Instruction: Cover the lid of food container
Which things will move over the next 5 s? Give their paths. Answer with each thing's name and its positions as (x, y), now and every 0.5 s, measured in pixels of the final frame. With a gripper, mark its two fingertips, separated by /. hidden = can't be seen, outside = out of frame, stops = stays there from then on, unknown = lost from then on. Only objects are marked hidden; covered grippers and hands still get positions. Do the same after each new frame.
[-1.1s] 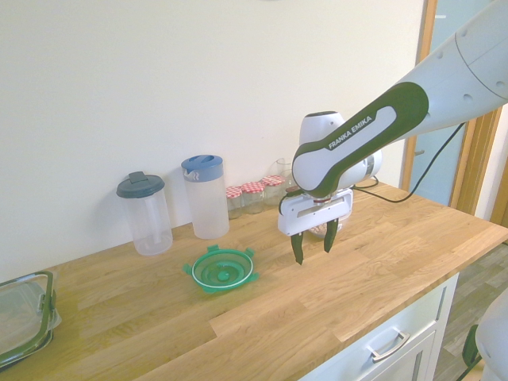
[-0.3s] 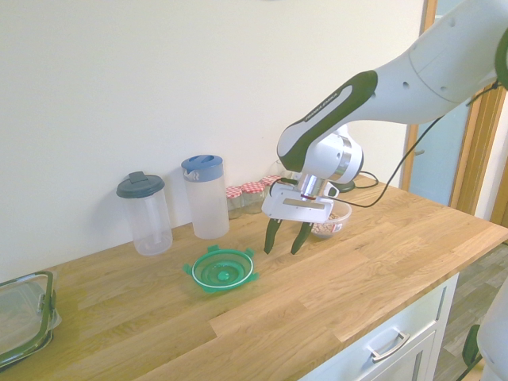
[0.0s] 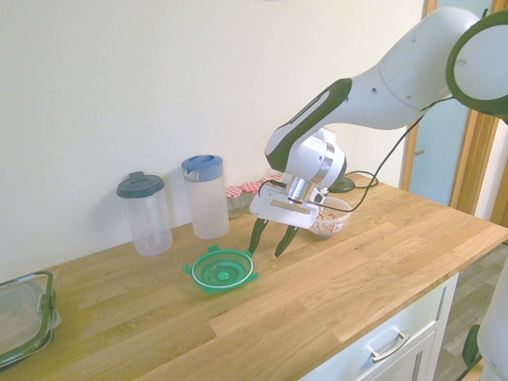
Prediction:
round green lid: (222, 270) (222, 270) (221, 271) (221, 271) (220, 272) (216, 273) (218, 264) (241, 230) (284, 194) (307, 168) (337, 166)
robot gripper: (251, 254)/(277, 256) (231, 255)/(257, 262) (216, 255)/(247, 261) (217, 255)/(247, 261) (222, 261)/(245, 262) (225, 266)/(240, 265) (230, 258)/(239, 256) (248, 219)/(257, 215) (284, 179)/(290, 174) (301, 154)/(306, 147) (324, 155)/(327, 149)

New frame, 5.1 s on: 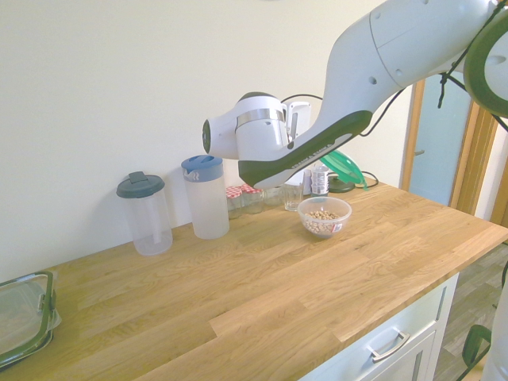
round green lid: (341, 166) (346, 172) (344, 182) (340, 190) (334, 194) (329, 196) (328, 197) (326, 200) (324, 202) (320, 203) (315, 201)
robot gripper: (327, 156)/(330, 149) (329, 167)/(331, 160) (326, 179)/(328, 171) (322, 188)/(325, 181) (317, 193)/(319, 186) (313, 196)/(315, 189) (312, 197)/(315, 190) (310, 200)/(312, 192) (310, 205)/(310, 191) (309, 210)/(308, 186) (312, 213)/(310, 181)

